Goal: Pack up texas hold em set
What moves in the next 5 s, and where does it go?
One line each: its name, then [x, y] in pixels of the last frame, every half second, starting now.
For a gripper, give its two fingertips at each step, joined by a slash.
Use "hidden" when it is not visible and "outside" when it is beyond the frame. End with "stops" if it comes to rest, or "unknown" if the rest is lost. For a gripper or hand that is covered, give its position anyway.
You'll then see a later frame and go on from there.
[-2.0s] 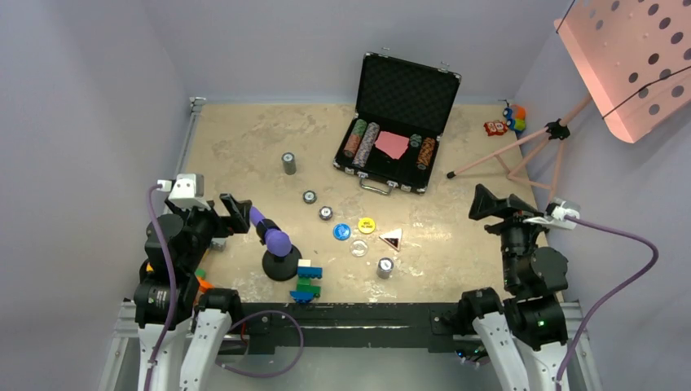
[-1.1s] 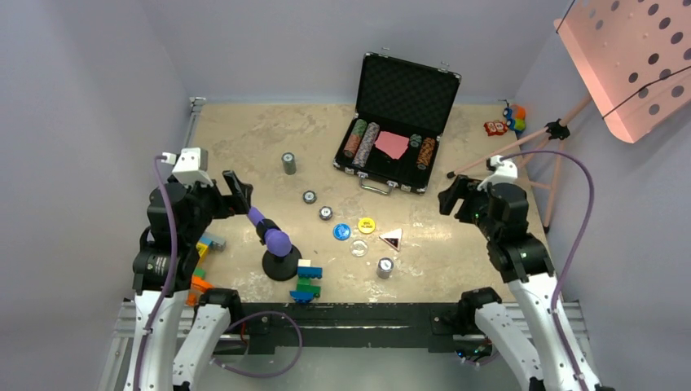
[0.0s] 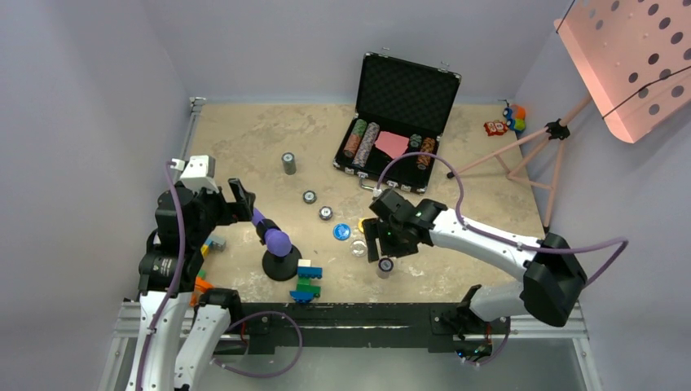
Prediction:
robot's right gripper: [370, 259]/[395, 255] [379, 265]/[390, 263] [387, 242]/[400, 241] [409, 189]/[423, 191] [416, 173]/[429, 176] [414, 171]/[425, 174] [411, 175]/[423, 178] [409, 173]/[426, 178] [410, 171]/[422, 173] [415, 183]/[420, 184] [418, 182]/[424, 183]

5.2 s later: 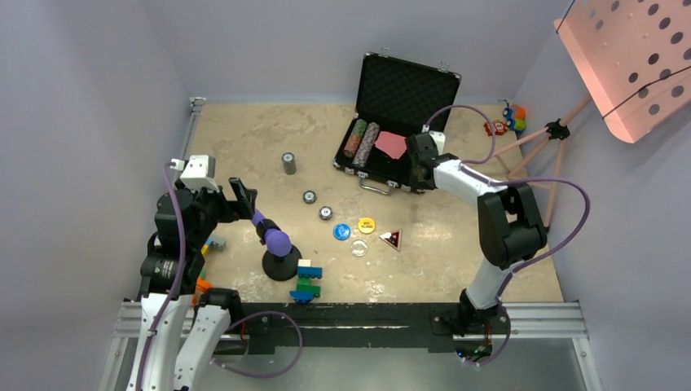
triangular all-in marker: [392, 239] [392, 239] [392, 239] [392, 239] [392, 239] hidden [392, 239] [392, 239] [392, 239] [394, 235] [398, 200]
robot's right gripper: [420, 183]/[426, 184] [419, 182]/[427, 183] [415, 172]/[433, 173] [392, 212]/[413, 211] [378, 239]/[400, 239] [378, 241]/[403, 242] [378, 236]/[403, 238] [378, 234]/[401, 237] [380, 234]/[401, 237] [384, 237]/[403, 239] [387, 189]/[406, 192]

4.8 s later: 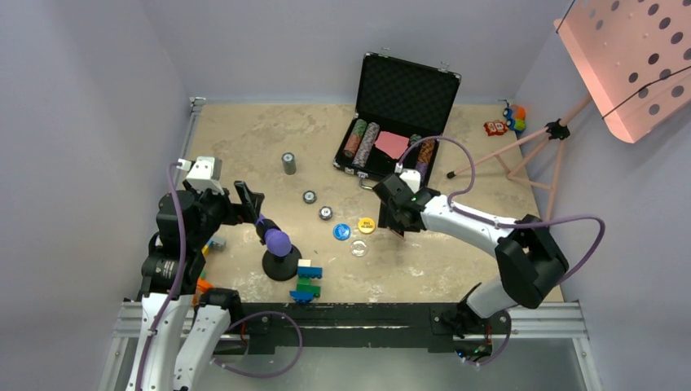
triangular all-in marker: [397, 228] [398, 168] [394, 146] stops
robot's right gripper: [387, 223]/[406, 225] [388, 160]/[407, 162] [383, 139]/[401, 140] [385, 142]/[402, 143] [382, 136]/[400, 137] [379, 136]/[401, 136] [386, 146]/[408, 145] [364, 208]/[386, 203] [357, 233]/[379, 228] stops

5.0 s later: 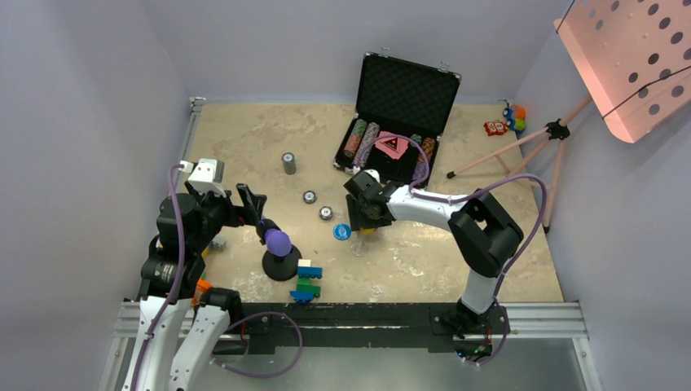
yellow big blind button: [367, 227] [367, 227] [367, 227] [375, 213] [383, 181] [388, 166] stops
robot's right gripper: [356, 228]/[376, 225] [359, 227]/[375, 225] [361, 227]/[375, 224] [368, 213]/[383, 212] [381, 166]/[396, 166] [383, 166]/[396, 166] [382, 168]/[396, 168] [381, 167]/[399, 167] [382, 160]/[401, 160] [352, 212]/[370, 207] [347, 239]/[367, 234]

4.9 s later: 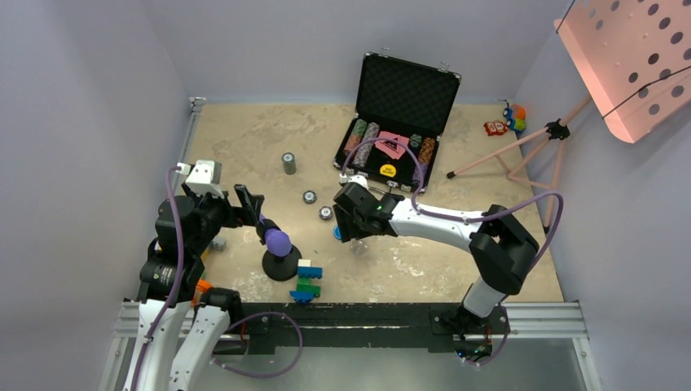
clear dealer button: [358, 247] [358, 247] [358, 247] [359, 248] [359, 249] [360, 249] hidden [383, 165] stops
robot's right gripper: [345, 235]/[364, 229] [347, 244]/[368, 239] [348, 249]/[369, 244] [350, 252]/[370, 247] [353, 251]/[368, 247] [354, 251]/[369, 247] [361, 231]/[376, 228] [379, 170]/[393, 169] [381, 164]/[394, 163] stops

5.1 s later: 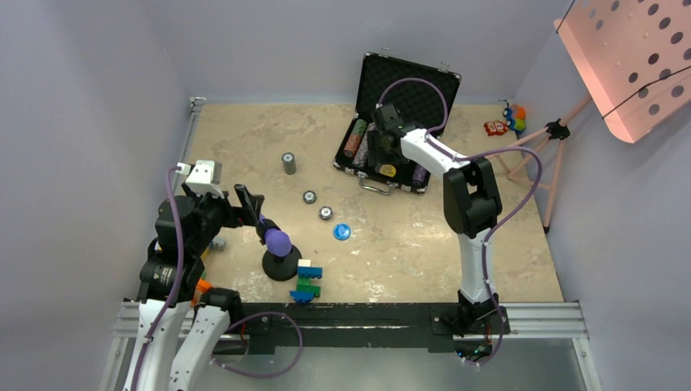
blue small blind button: [341, 231] [341, 231] [341, 231] [341, 231] [341, 231] [341, 231] [342, 232] [344, 232] [360, 207] [377, 176] [384, 165]
robot's right gripper: [375, 165]/[395, 163] [369, 163]/[388, 160] [333, 202]/[352, 194] [334, 227]/[353, 218] [330, 234]/[350, 226] [333, 234]/[352, 227] [335, 234]/[350, 228] [337, 233]/[351, 228] [349, 212]/[364, 208] [375, 161]/[390, 159] [380, 166]/[394, 164]

